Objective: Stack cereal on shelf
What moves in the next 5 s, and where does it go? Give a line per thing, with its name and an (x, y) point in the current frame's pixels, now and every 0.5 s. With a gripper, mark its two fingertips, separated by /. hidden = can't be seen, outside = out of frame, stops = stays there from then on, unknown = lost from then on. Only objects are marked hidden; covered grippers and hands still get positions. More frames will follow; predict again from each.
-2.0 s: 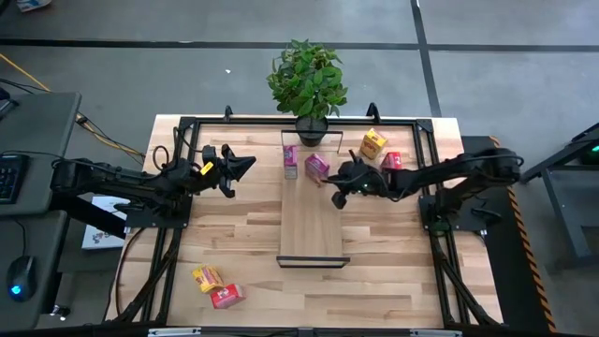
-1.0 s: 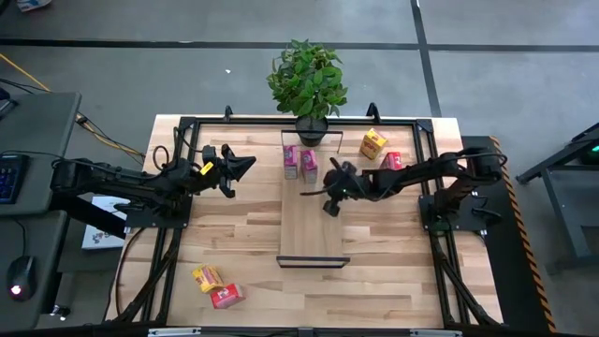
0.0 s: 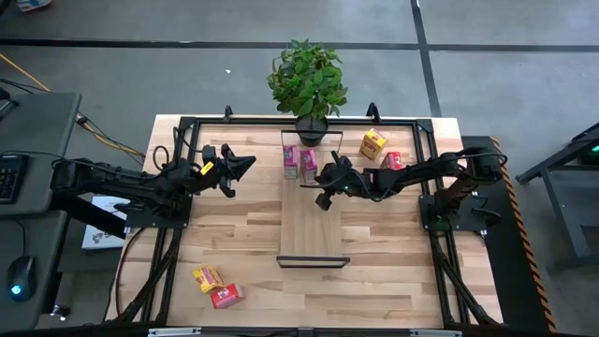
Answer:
red cereal box: (391, 167) (391, 167) (391, 167) (391, 167) (391, 167) hidden hidden (390, 169) (383, 172) (344, 197) (308, 206)
robot's right gripper: (314, 179)/(314, 179) (309, 177)/(309, 177) (306, 172)/(306, 172) (316, 186)/(316, 186) (370, 168)/(372, 167) (382, 155)/(402, 149) (382, 162)/(403, 158) (384, 166)/(399, 163) (383, 171)/(389, 169) (343, 198)/(346, 192) (305, 207)/(307, 198)

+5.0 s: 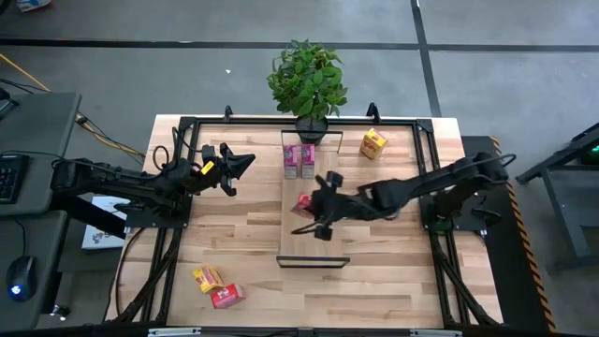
red cereal box: (308, 206) (299, 195) (296, 196) (295, 195) (294, 195) (294, 195) (294, 195) (294, 193) stops
robot's right gripper: (305, 207)/(307, 198) (299, 201)/(301, 192) (295, 202)/(297, 193) (293, 202)/(296, 187) (307, 198)/(310, 183) (319, 211)/(319, 211) (298, 212)/(298, 212) (301, 202)/(301, 202) (304, 189)/(304, 189) (302, 185)/(302, 185) (305, 191)/(305, 191)

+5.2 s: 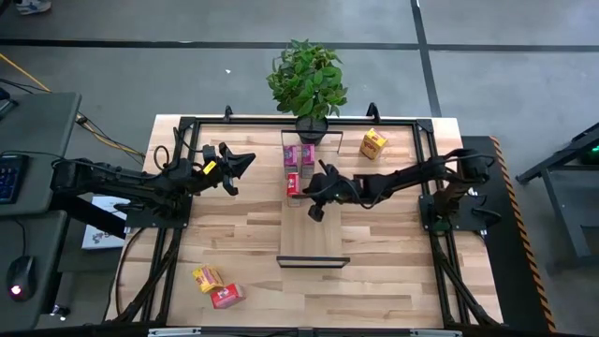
robot's left gripper: (255, 155)/(255, 155) (255, 155)/(255, 155) (255, 155)/(255, 155) (255, 155)/(255, 155) (255, 155)/(255, 155) (260, 181)/(258, 185) (266, 209)/(260, 229) (246, 256)/(249, 275) (228, 276)/(238, 291) (230, 287)/(235, 305) (226, 279)/(233, 296)
robot's right gripper: (303, 192)/(303, 192) (302, 193)/(302, 193) (299, 193)/(299, 193) (301, 194)/(301, 194) (339, 188)/(339, 188) (357, 188)/(357, 188) stops

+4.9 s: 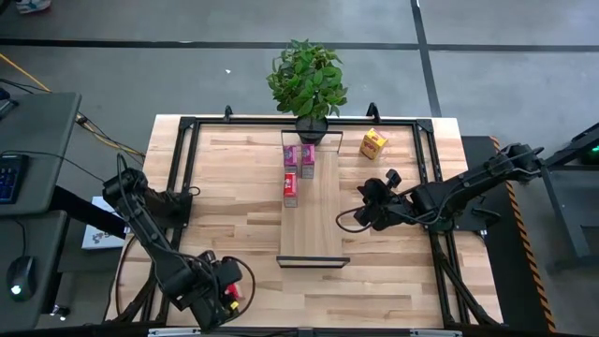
red cereal box: (227, 297) (227, 297) (227, 297) (227, 297) (227, 297) hidden hidden (262, 280) (294, 220) hidden hidden
robot's left gripper: (226, 278)/(233, 295) (223, 280)/(230, 300) (224, 278)/(231, 300) (224, 279)/(232, 301) (224, 281)/(231, 302) (225, 280)/(233, 301) (225, 291)/(227, 302) (247, 290)/(247, 304) (307, 204)/(308, 217) (316, 197)/(318, 207) (311, 196)/(313, 206)

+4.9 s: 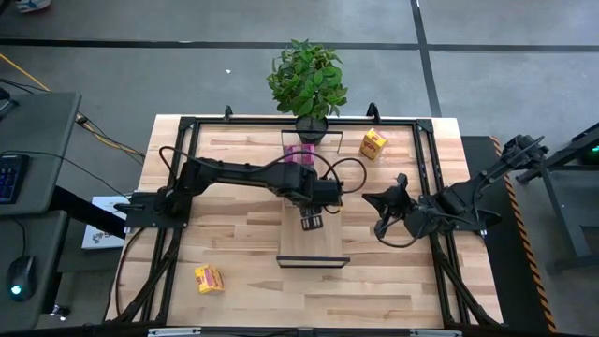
robot's left gripper: (311, 195)/(313, 204) (311, 187)/(314, 199) (310, 181)/(314, 194) (308, 172)/(312, 185) (307, 166)/(307, 167) (284, 193)/(284, 193) (256, 188)/(256, 188) stops
robot's right gripper: (363, 196)/(363, 196) (363, 196)/(363, 196) (363, 196)/(363, 196) (362, 200)/(362, 200) (361, 212)/(361, 212) (352, 212)/(352, 212) (329, 210)/(329, 210) (320, 206)/(320, 206) (321, 189)/(321, 189) (318, 184)/(318, 184) (318, 183)/(318, 183)

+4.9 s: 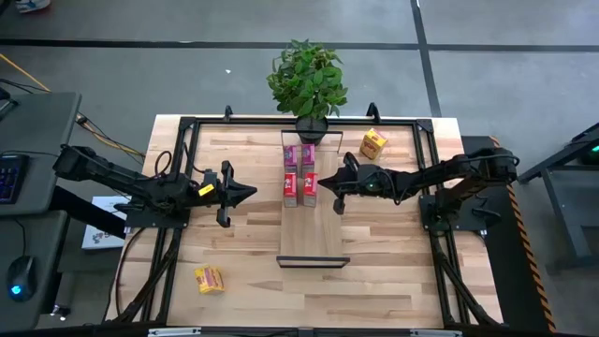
robot's left gripper: (257, 190)/(257, 190) (257, 190)/(257, 190) (257, 191)/(257, 191) (255, 194)/(254, 198) (273, 207)/(266, 228) (243, 271)/(227, 291) (224, 280)/(207, 299) (215, 277)/(199, 297) (214, 274)/(197, 293) (217, 277)/(199, 291) (240, 273)/(228, 292)
robot's right gripper: (318, 183)/(318, 183) (318, 181)/(318, 181) (321, 180)/(321, 180) (336, 181)/(336, 181) stops

